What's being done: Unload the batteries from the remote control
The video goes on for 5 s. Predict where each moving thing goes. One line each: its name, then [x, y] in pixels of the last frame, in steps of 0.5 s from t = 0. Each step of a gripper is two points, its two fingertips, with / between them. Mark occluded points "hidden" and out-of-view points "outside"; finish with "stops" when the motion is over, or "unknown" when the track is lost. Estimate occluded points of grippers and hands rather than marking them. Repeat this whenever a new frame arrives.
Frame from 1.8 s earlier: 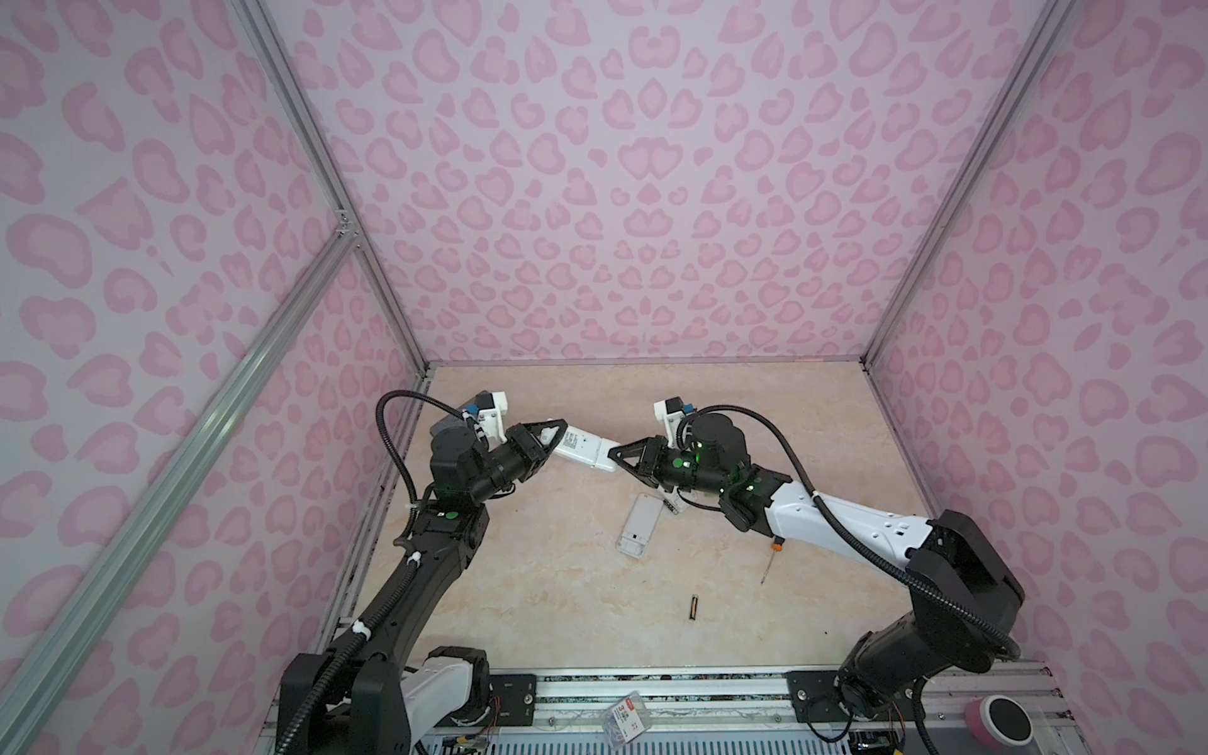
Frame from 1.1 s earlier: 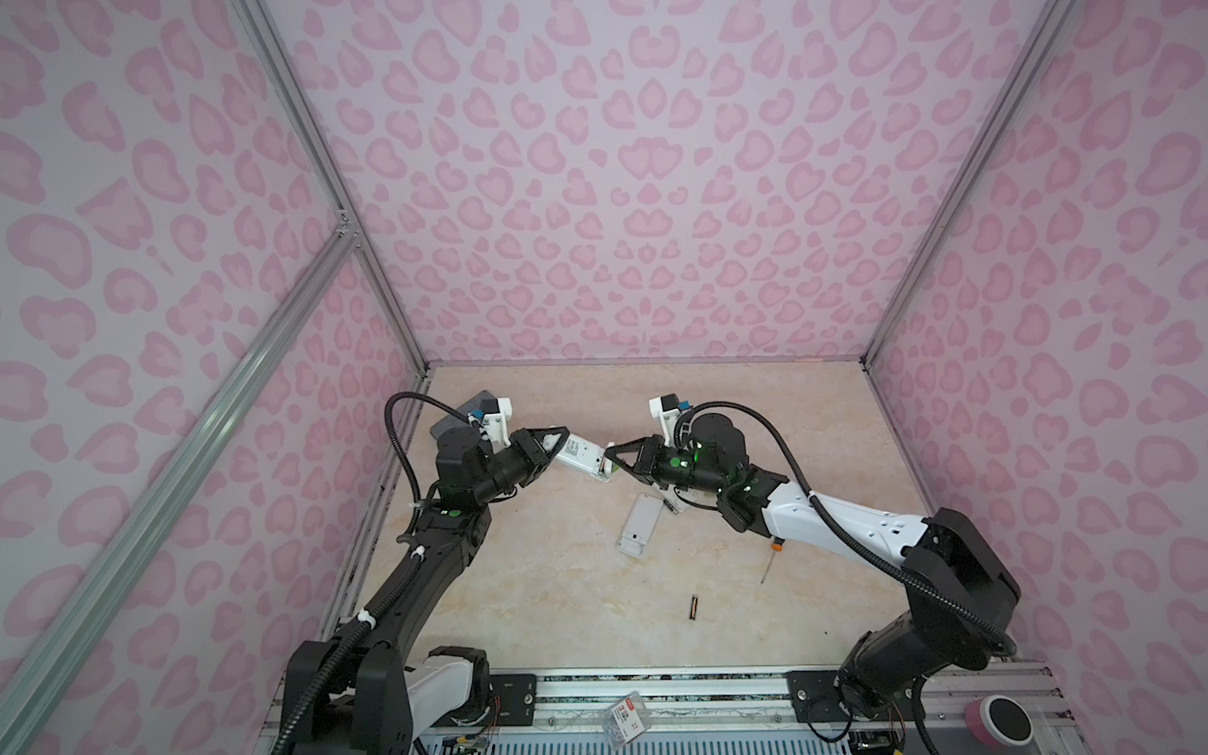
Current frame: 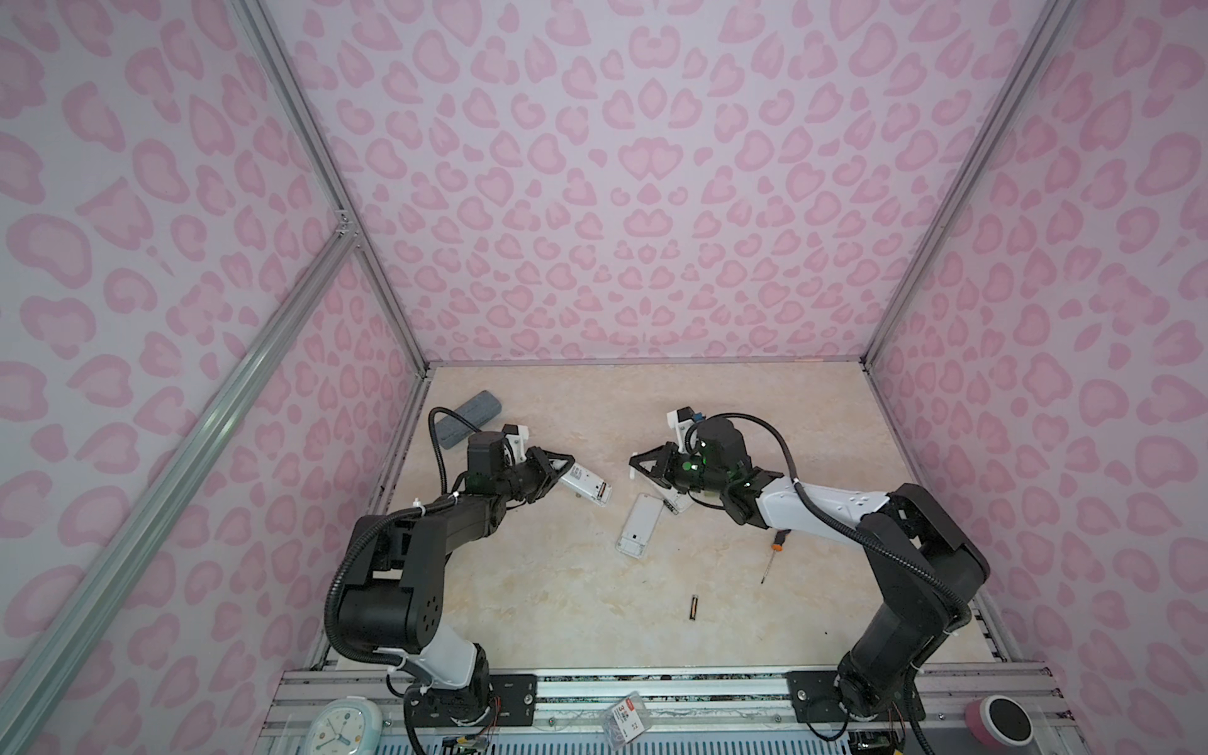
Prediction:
white remote control: [579, 479] [565, 480] [550, 481] [554, 486] [562, 492] [570, 497] [566, 499] [559, 500] [552, 501] stops
white battery cover: [632, 472] hidden hidden hidden hidden [729, 517] stops
orange-handled screwdriver: [776, 545] [776, 545] [776, 545] [776, 545] [776, 545] [776, 545] [776, 545] [777, 545] [780, 541] [780, 534] [733, 510]
small black battery: [600, 491] [586, 489] [571, 487] [573, 493] [579, 501] [586, 508] [582, 510] [576, 510] [569, 510] stops
robot's left gripper: [571, 464]/[573, 460] [526, 462]/[528, 457] [535, 470]/[537, 465] [547, 466]/[549, 461] [586, 486]/[588, 482] [570, 487]/[575, 478] [552, 484]/[564, 470] [536, 482]/[555, 468] [530, 490]/[552, 477] [519, 493]/[556, 474] [515, 488]/[553, 470]
robot's right gripper: [631, 460]/[632, 461] [693, 502]/[694, 503] [706, 507]/[707, 507] [716, 515]/[717, 514] [719, 519]/[727, 517] [721, 510]/[740, 507] [772, 522]/[796, 528] [779, 535]/[802, 546] [774, 530]/[790, 537] [777, 525]/[781, 526] [779, 501]/[783, 503]

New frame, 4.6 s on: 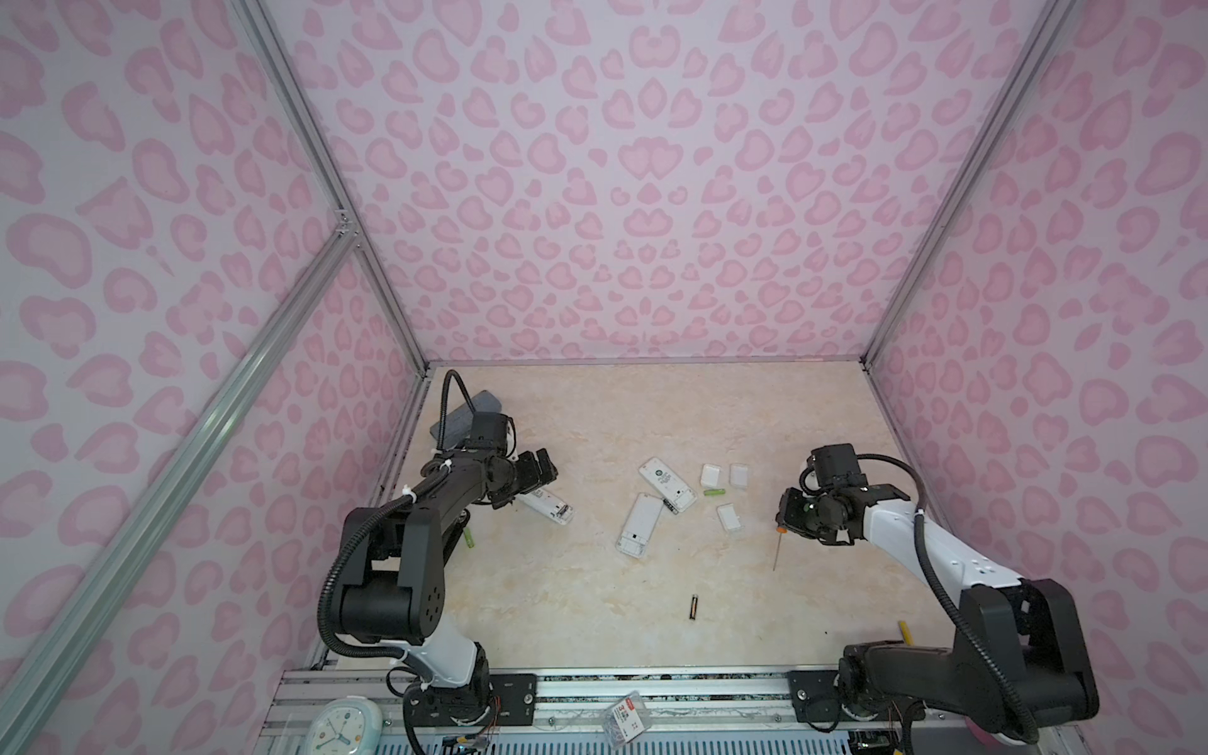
white remote control: [544, 504] [546, 504] [549, 504] [551, 504] [559, 505] [573, 509] stops
orange-handled screwdriver: [780, 532] [722, 505] [664, 477] [610, 453] [592, 451] [591, 462] [575, 476] [565, 487] stops
robot's left gripper: [518, 492]/[556, 472] [513, 488]/[552, 470] [512, 493]/[547, 474] [505, 520]/[525, 492] [544, 498]/[556, 481] [562, 498]/[574, 482] [577, 489]/[587, 476] [551, 495]/[560, 480] [548, 520]/[556, 505] [546, 534]/[554, 520] [547, 537]/[554, 526]
robot's right gripper: [779, 519]/[783, 521] [777, 498]/[781, 500] [721, 479]/[725, 479] [600, 445]/[604, 444] [585, 448]/[588, 447] [586, 453]/[589, 451] [574, 480]/[576, 477] [561, 487]/[563, 483] stops

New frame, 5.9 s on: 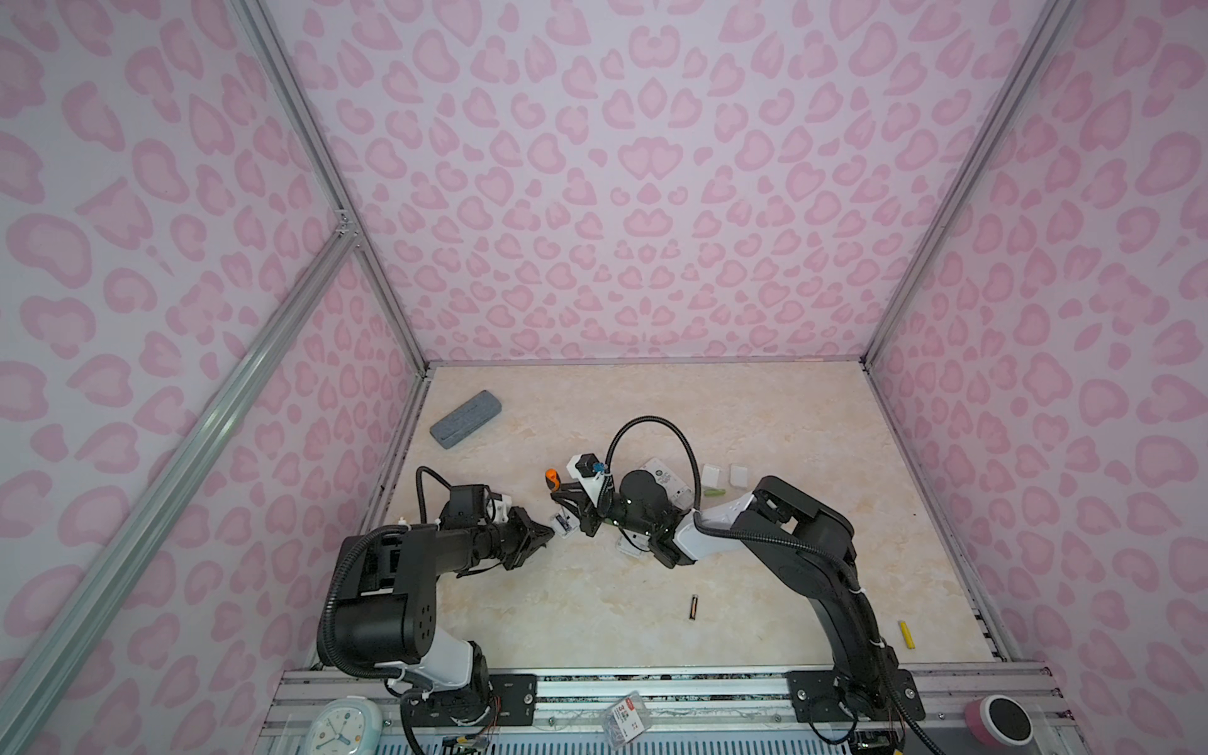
orange-handled screwdriver: [559, 495] [562, 496] [559, 483] [557, 487] [556, 490] [556, 494] [563, 499] [576, 499] [591, 492] [576, 491] [574, 491]
small black battery: [562, 523] [561, 525] [561, 527] [561, 529] [562, 531] [564, 532] [574, 534] [585, 532] [595, 527] hidden hidden
robot's left gripper: [552, 535]/[553, 533] [555, 534]/[555, 533] [551, 531]/[552, 530] [551, 537]/[551, 536] [553, 537]/[553, 536] [551, 539]/[551, 539] [552, 546]/[552, 546] [556, 550]/[556, 550] [555, 551]/[555, 550] [565, 554]/[565, 554] [570, 552]/[570, 551]
robot's right gripper: [553, 493]/[556, 490] [557, 494]/[560, 491] [555, 478]/[558, 475] [554, 478]/[556, 475] [552, 487]/[554, 485] [550, 492]/[552, 489] [555, 495]/[558, 493] [570, 499]/[572, 497] [591, 489]/[594, 486] [571, 487]/[575, 484] [566, 489]/[569, 486]

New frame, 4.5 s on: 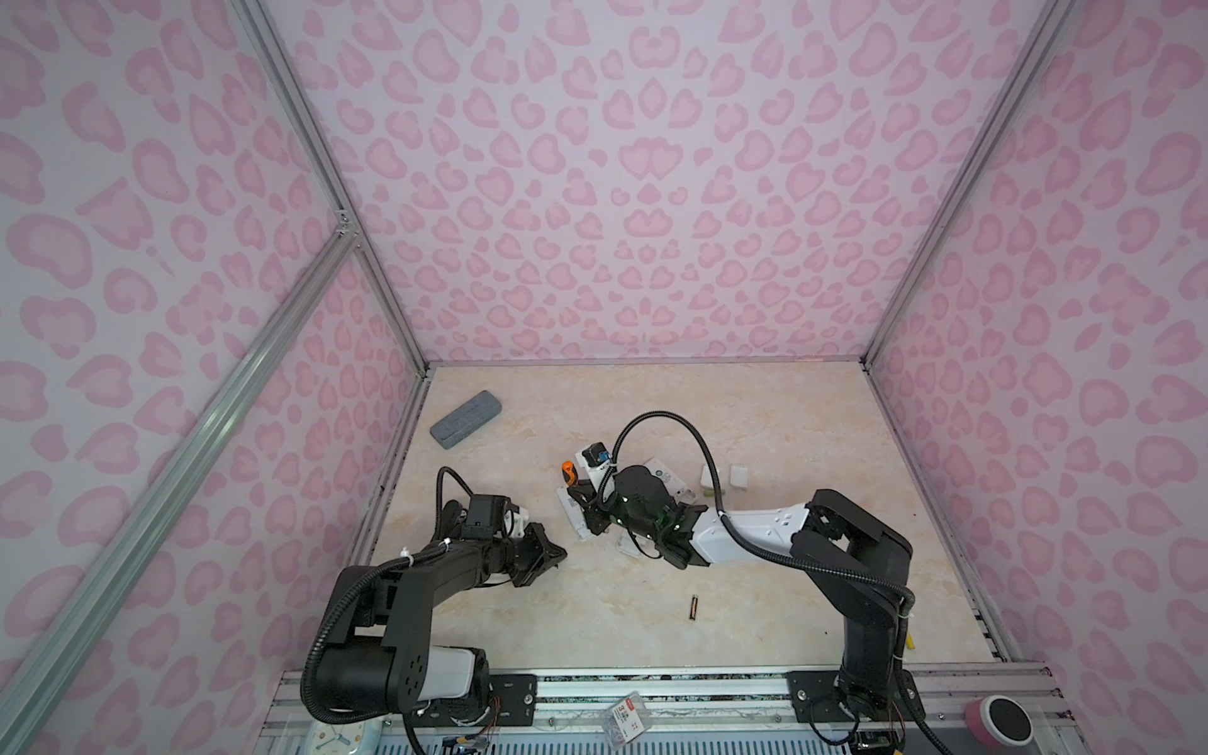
orange-handled screwdriver: [576, 491] [574, 491] [583, 493] [593, 491] [581, 502] [595, 498] [674, 472] [776, 521] [803, 549] stops
robot's left gripper: [565, 554]/[565, 554] [570, 552]/[570, 551] [571, 547]/[571, 546] [570, 546]/[570, 546] [567, 548]/[568, 548] [566, 544]/[566, 544] [535, 479]/[539, 476] [500, 465]/[503, 464] [497, 468]/[509, 464] [446, 461]/[499, 449] [427, 489]/[477, 470]
robot's right gripper: [571, 487]/[575, 484] [566, 489]/[569, 486] [575, 486]/[578, 483] [586, 483]/[589, 480] [575, 498]/[578, 495] [588, 492]/[591, 490] [669, 471]/[673, 469] [784, 514]/[788, 515] [797, 543]/[811, 548] [801, 507]/[825, 516] [823, 477]/[872, 497]

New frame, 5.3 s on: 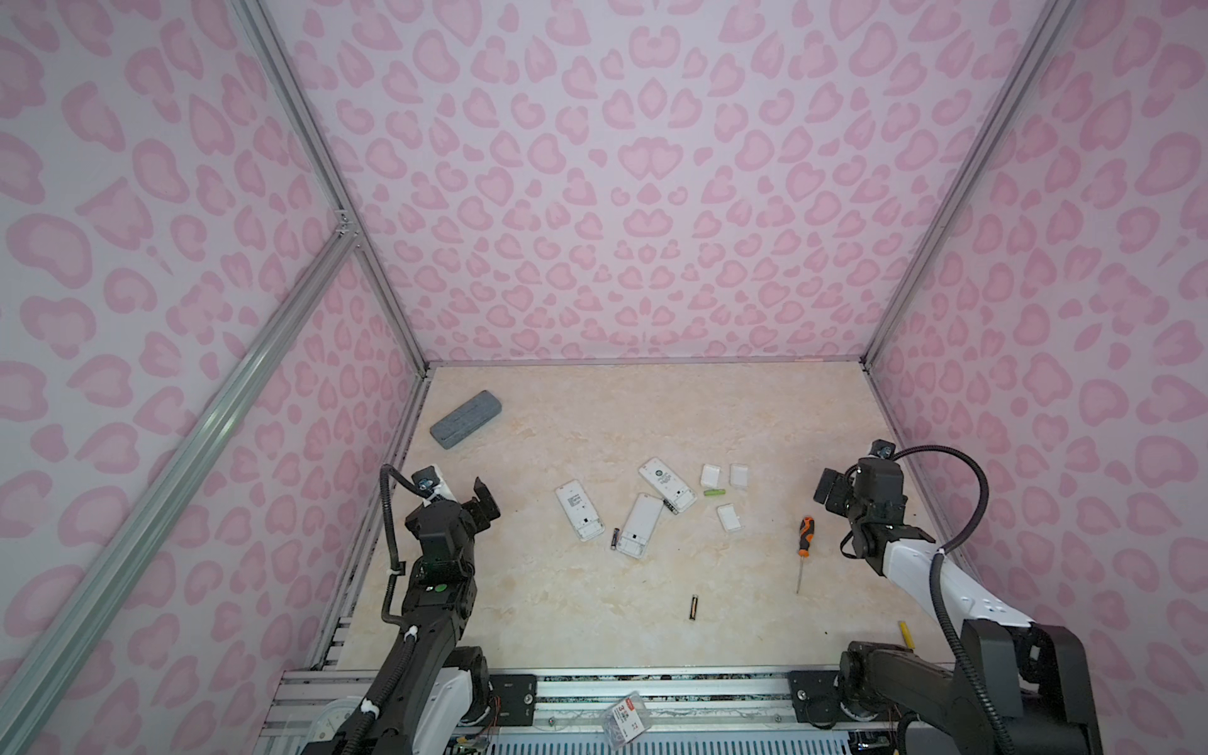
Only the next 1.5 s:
robot's left gripper: [430, 500]/[478, 480] [438, 496]/[487, 481] [448, 474]/[495, 463] [459, 463]/[505, 456]
robot's right gripper: [828, 478]/[878, 496] [816, 480]/[865, 491] [803, 473]/[850, 478] [807, 456]/[855, 463]

